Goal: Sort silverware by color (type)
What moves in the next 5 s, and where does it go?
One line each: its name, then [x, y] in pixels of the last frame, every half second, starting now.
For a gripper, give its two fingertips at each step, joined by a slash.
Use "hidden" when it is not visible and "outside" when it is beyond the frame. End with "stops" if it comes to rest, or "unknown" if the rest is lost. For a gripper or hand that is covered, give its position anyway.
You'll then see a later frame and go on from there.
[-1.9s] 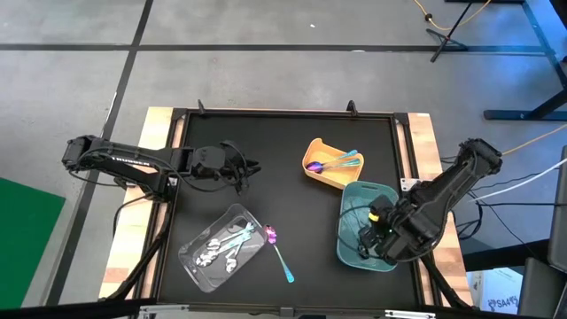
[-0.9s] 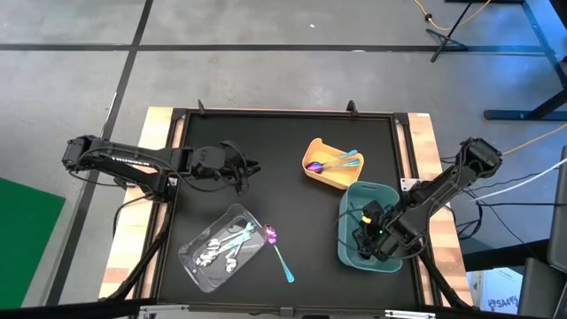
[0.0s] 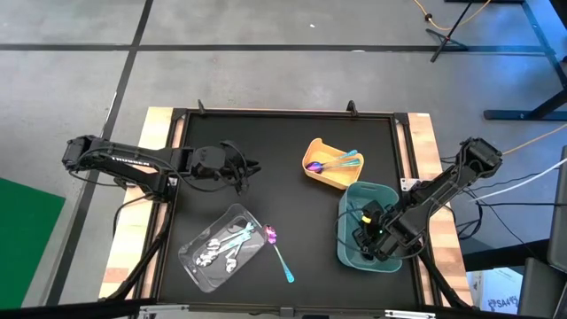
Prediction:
right gripper: [361, 231]/[357, 235] [363, 229]/[355, 237] [363, 229]/[355, 237] [365, 228]/[357, 237] [354, 219]/[350, 229] [337, 222]/[336, 229] [299, 231]/[298, 240] [278, 245]/[279, 254] [279, 248]/[276, 256] stops

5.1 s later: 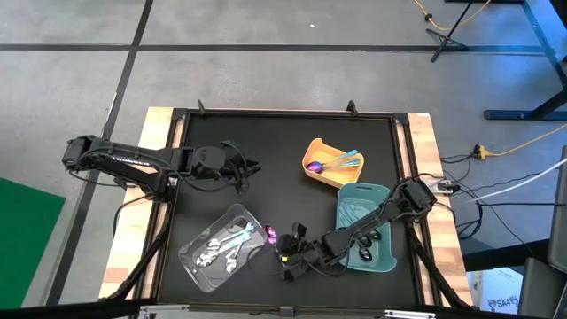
iridescent purple spoon with teal handle: [279, 253] [280, 253] [281, 252] [282, 247] [283, 239] [285, 237] stops
right gripper: [283, 249]/[276, 254] [282, 249]/[277, 253] [282, 249]/[278, 251] [283, 243]/[279, 246] [284, 236]/[280, 239] [286, 234]/[282, 237] stops

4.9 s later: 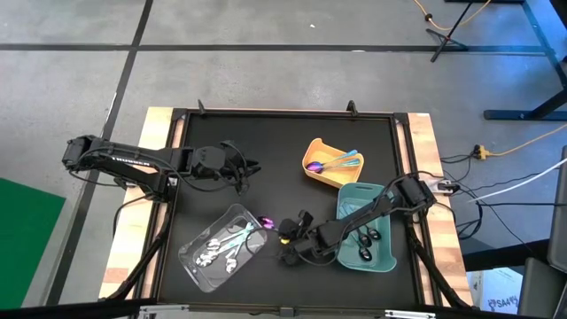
iridescent purple spoon with teal handle: [285, 235] [290, 230] [291, 203] [315, 177] [339, 160] [351, 150] [355, 147] [349, 150] [336, 157] stops
left gripper: [259, 163]/[261, 168] [245, 159]/[245, 167] [214, 155]/[214, 162] [213, 160]/[214, 167] [219, 166]/[219, 172] [222, 171]/[222, 177] [224, 175]/[224, 181] stops
right gripper: [285, 232]/[283, 236] [290, 228]/[287, 231] [291, 200]/[289, 204] [314, 174]/[312, 177] [338, 157]/[335, 160] [350, 148]/[348, 151] [354, 145]/[353, 149] [350, 147]/[351, 153] [341, 152]/[342, 161] [338, 152]/[338, 160] [344, 148]/[344, 155]

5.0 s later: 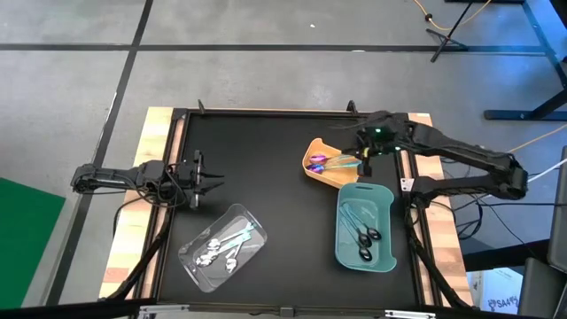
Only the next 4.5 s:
right gripper: [344, 148]/[344, 155] [351, 155]/[351, 162] [358, 163]/[358, 169] [363, 169]/[363, 175] [360, 172]/[360, 177] [357, 176]/[357, 179] stops

